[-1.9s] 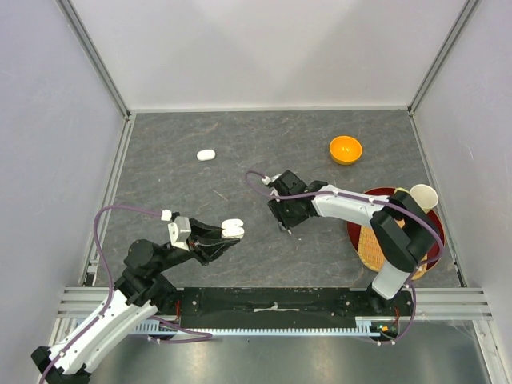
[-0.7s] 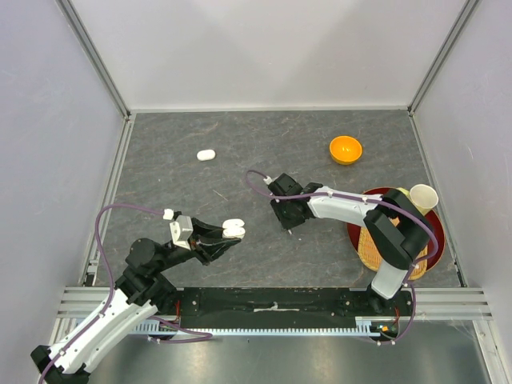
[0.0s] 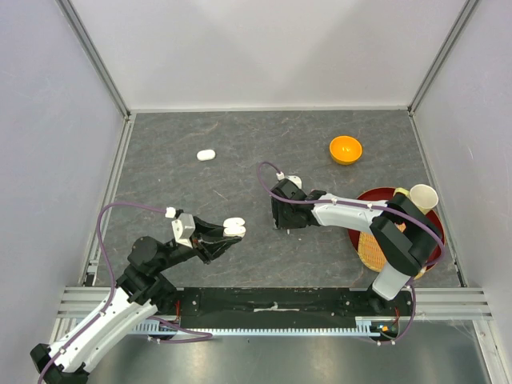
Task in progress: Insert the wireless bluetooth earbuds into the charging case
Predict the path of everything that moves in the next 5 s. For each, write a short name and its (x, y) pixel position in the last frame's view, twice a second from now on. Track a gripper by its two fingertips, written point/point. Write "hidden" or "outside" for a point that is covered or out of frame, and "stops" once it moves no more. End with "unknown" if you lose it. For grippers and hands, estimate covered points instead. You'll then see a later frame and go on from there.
robot's right gripper: (277, 225)/(291, 225) (279, 220)/(297, 216) (278, 208)/(302, 203) (284, 225)/(298, 221) (284, 230)/(296, 226) (282, 227)/(291, 224) stops

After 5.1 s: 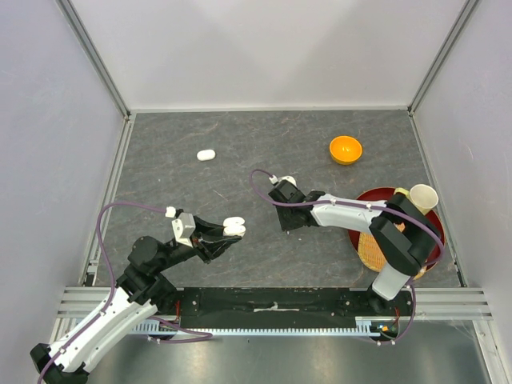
white hinged charging case: (234, 227) (234, 222) (234, 217) (234, 218) (233, 221) (232, 222) (231, 222) (231, 222) (231, 221) (230, 220) (228, 217)
white stemmed earbud: (286, 229) hidden (267, 198) (253, 207) (241, 216) (236, 220) stops
robot's left gripper: (238, 229)/(241, 235) (237, 224)/(239, 230) (239, 219)/(242, 224) (241, 223)/(243, 229) (241, 224)/(243, 230) (239, 224)/(241, 230) (238, 224)/(240, 231) (237, 223)/(239, 229) (237, 223)/(239, 229) (235, 221)/(238, 227) (233, 218)/(236, 224)
robot's right gripper: (285, 226)/(288, 225) (283, 197)/(287, 196) (268, 199)/(273, 198) (249, 205)/(254, 203) (237, 214)/(241, 211) (236, 215)/(239, 212) (237, 217)/(240, 214) (236, 218)/(240, 215) (235, 219)/(239, 216) (234, 220)/(238, 217) (219, 228)/(245, 206)

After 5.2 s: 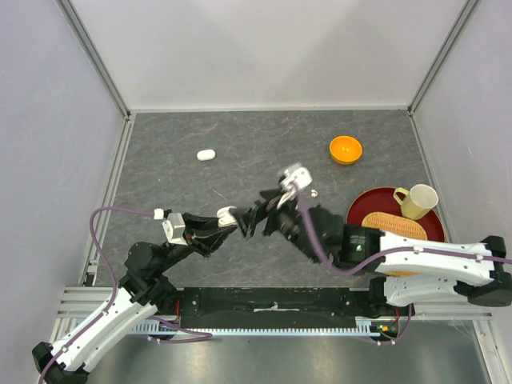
white hinged charging case: (227, 216) (228, 216) (227, 216) (227, 216) (227, 215) (226, 215) (222, 215) (219, 216) stops
white stemmed earbud: (232, 220) (232, 219) (232, 218) hidden hidden hidden (227, 218) (224, 218) stops
robot's left gripper: (233, 218)/(236, 224) (233, 216)/(236, 222) (233, 216)/(236, 222) (234, 217)/(237, 223) (233, 216)/(237, 222) (233, 216)/(236, 222) (229, 216)/(232, 222) (225, 218)/(228, 224) stops
robot's right gripper: (231, 207)/(259, 191) (234, 204)/(253, 200) (226, 219)/(241, 220) (224, 221)/(234, 221) (226, 220)/(233, 220) (223, 221)/(236, 221) (242, 200)/(257, 198) (275, 189)/(291, 195) (264, 178)/(278, 186) (273, 182)/(285, 192) (273, 183)/(283, 193)

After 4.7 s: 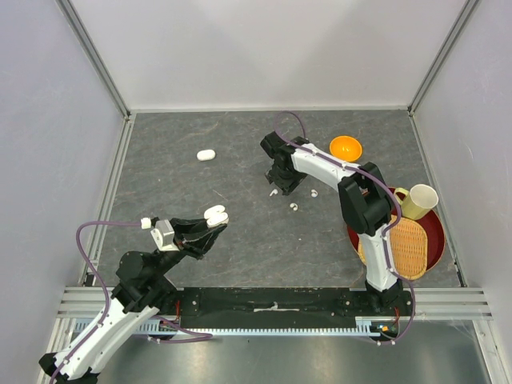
white stemmed earbud: (274, 193) (274, 193) (274, 193) (274, 193) (274, 193) (274, 208) (275, 225) (276, 236) stops
robot's right gripper: (274, 183)/(286, 193) (273, 187)/(282, 196) (274, 188)/(281, 195) (274, 190)/(280, 196) (277, 192)/(279, 195) (278, 201)/(281, 203) (278, 232)/(282, 233) stops

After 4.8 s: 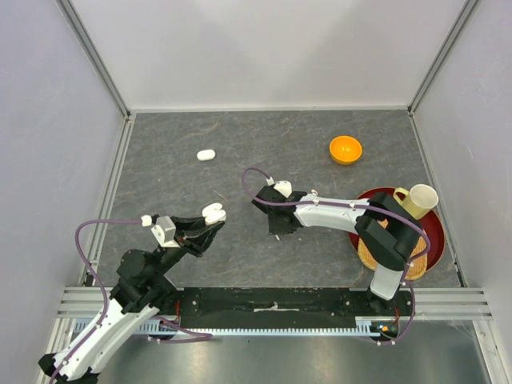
white hinged charging case: (214, 214) (214, 214) (214, 214) (222, 211) stops
white stemmed earbud: (219, 215) (219, 215) (219, 215) (227, 212) (231, 213) (230, 215) hidden hidden hidden hidden hidden
white stemmed earbud: (277, 235) (277, 235) (273, 215) (266, 195) (244, 201) (229, 207) (221, 213) (219, 214) stops
robot's left gripper: (219, 215)/(223, 220) (219, 215)/(223, 220) (219, 215)/(223, 220) (226, 212)/(230, 217) (232, 213)/(235, 218) stops
robot's right gripper: (276, 231)/(283, 230) (278, 231)/(282, 230) (275, 212)/(279, 213) (269, 188)/(272, 188) (245, 195)/(248, 194) (229, 204)/(233, 202) (221, 208)/(225, 206) (218, 210)/(221, 208) stops

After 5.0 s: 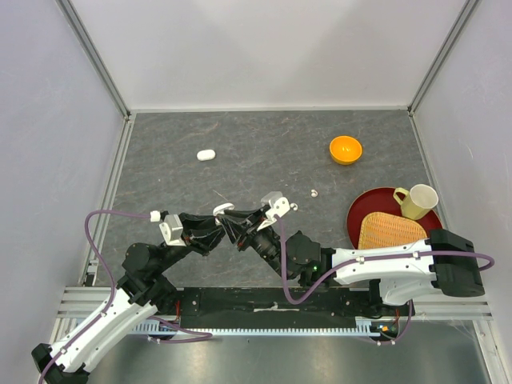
white hinged charging case: (224, 213) (223, 212) (225, 213) (225, 215) (230, 219) (236, 224) (240, 227) (240, 227) (238, 225) (243, 224) (254, 225)
white stemmed earbud: hidden hidden hidden (230, 218) (236, 222) (241, 227) (245, 231) (244, 229) hidden hidden hidden
white stemmed earbud: (218, 217) (218, 218) (220, 219) (221, 220) (226, 223) (231, 228) (235, 230) (235, 229) hidden hidden hidden
robot's left gripper: (230, 215)/(234, 221) (229, 213)/(233, 219) (230, 214)/(233, 220) (230, 216)/(233, 222) (235, 221)/(238, 227) (241, 227)/(243, 234) (244, 230)/(246, 236) (244, 228)/(246, 235) (242, 223)/(244, 230) (244, 222)/(246, 228) (258, 218)/(261, 221)
robot's right gripper: (219, 214)/(223, 211) (217, 216)/(225, 211) (216, 214)/(238, 198) (238, 202)/(264, 193) (265, 184)/(290, 187) (250, 194)/(272, 190) (239, 211)/(262, 205) (239, 212)/(263, 206) (239, 213)/(262, 207) (244, 214)/(267, 209) (281, 200)/(306, 205)

